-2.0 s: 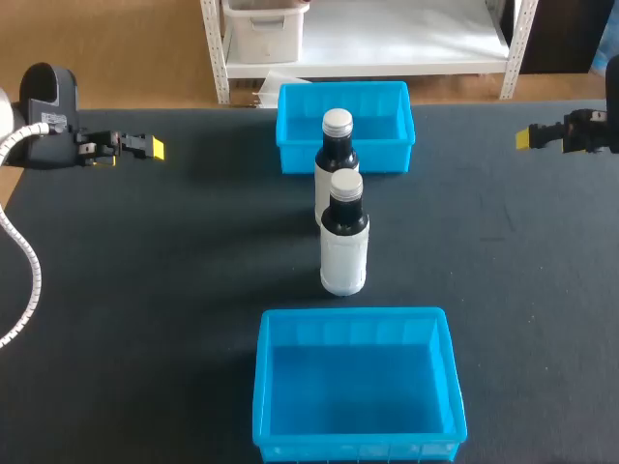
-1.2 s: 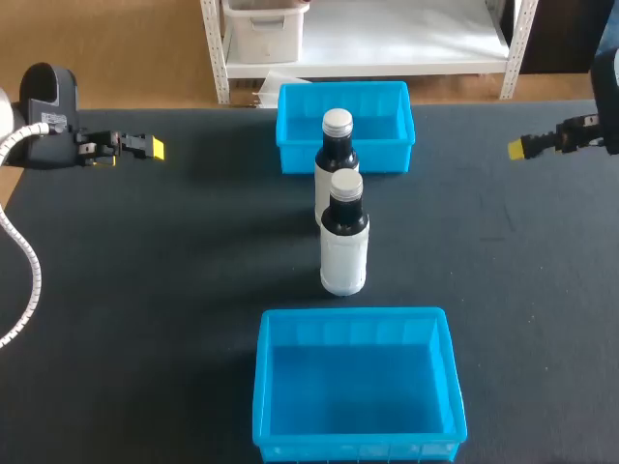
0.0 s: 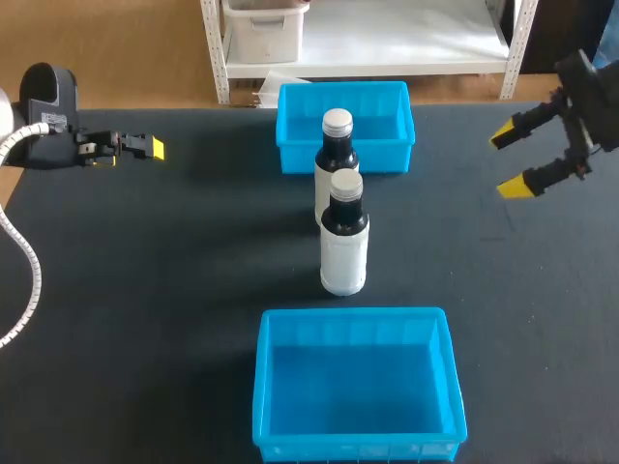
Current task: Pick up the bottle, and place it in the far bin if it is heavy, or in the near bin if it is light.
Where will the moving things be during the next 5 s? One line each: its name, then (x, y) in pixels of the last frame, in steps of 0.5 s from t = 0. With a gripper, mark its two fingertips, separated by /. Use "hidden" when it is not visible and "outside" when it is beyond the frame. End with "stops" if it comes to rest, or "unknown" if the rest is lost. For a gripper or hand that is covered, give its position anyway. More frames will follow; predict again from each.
dark bottle with white label and cap: (344, 235) (344, 235) (344, 235) (344, 235) (344, 235) (344, 235) (344, 235) (345, 235) (355, 224) (382, 202) (415, 183)
robot's right gripper: (500, 190)/(494, 146) (450, 209)/(442, 165) (409, 224)/(401, 178) (376, 232)/(369, 187) (352, 234)/(347, 192) (339, 233)/(335, 190) (336, 227)/(333, 195) (335, 220)/(333, 201) (340, 207)/(338, 186) (373, 182)/(373, 161) (408, 162)/(408, 142)

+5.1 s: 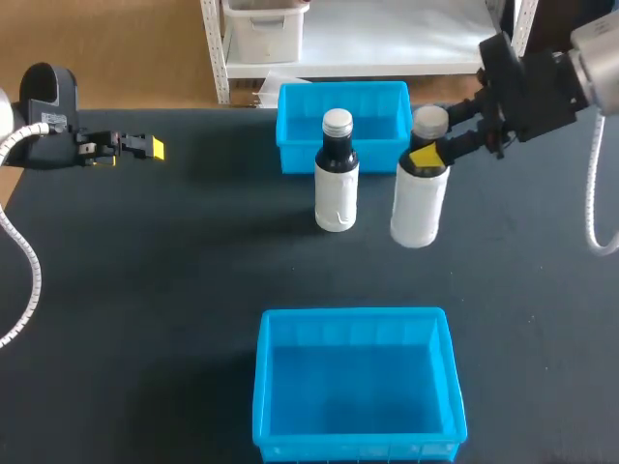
dark bottle with white label and cap: (422, 180) (444, 167) (427, 188) (388, 234) (349, 281) (318, 321) (315, 334) (315, 337) (314, 340) stops
robot's right gripper: (414, 158)/(414, 139) (436, 146)/(436, 125) (417, 166)/(415, 142) (354, 219)/(351, 191) (317, 279)/(310, 250) (306, 304)/(298, 277) (305, 319)/(295, 292) (302, 323)/(292, 297) (312, 336)/(290, 282) (368, 278)/(356, 229) (420, 189)/(416, 146)

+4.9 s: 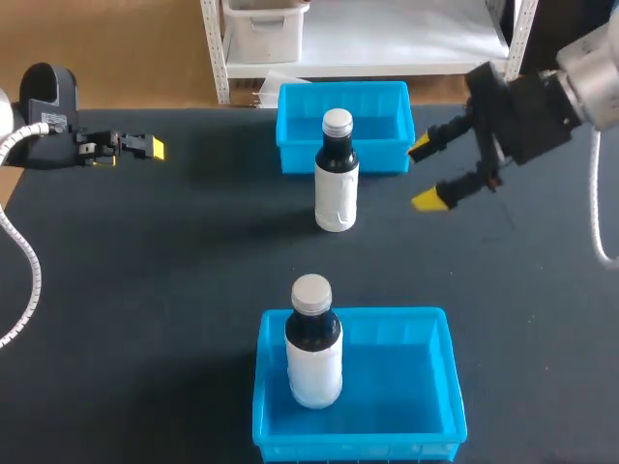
dark bottle with white label and cap: (337, 173) (337, 173) (337, 173) (337, 173) (337, 173) (337, 173) (340, 169) (346, 162) (352, 155) (379, 144) (411, 131)
robot's right gripper: (416, 203)/(411, 158) (411, 155)/(410, 117) (382, 148)/(377, 113) (362, 152)/(353, 119) (339, 162)/(332, 129) (333, 165)/(327, 133) (328, 161)/(324, 137) (328, 155)/(325, 139) (336, 138)/(332, 122) (371, 119)/(367, 102) (405, 108)/(403, 91)

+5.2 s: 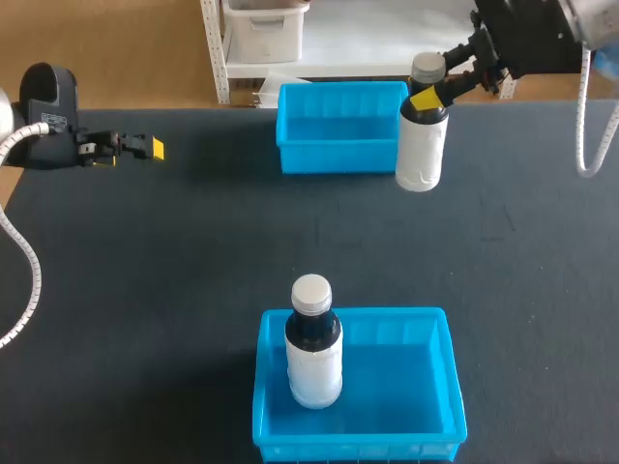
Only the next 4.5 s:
dark bottle with white label and cap: (423, 126) (416, 94) (401, 63) (361, 64) (325, 74) (307, 87) (305, 91) (310, 94) (313, 97) (313, 98)
robot's right gripper: (414, 102)/(412, 85) (420, 70)/(420, 52) (389, 40)/(390, 23) (348, 38)/(349, 22) (309, 53)/(312, 38) (291, 66)/(297, 51) (289, 68)/(296, 53) (296, 71)/(303, 57) (298, 76)/(305, 62) (294, 85)/(311, 57)

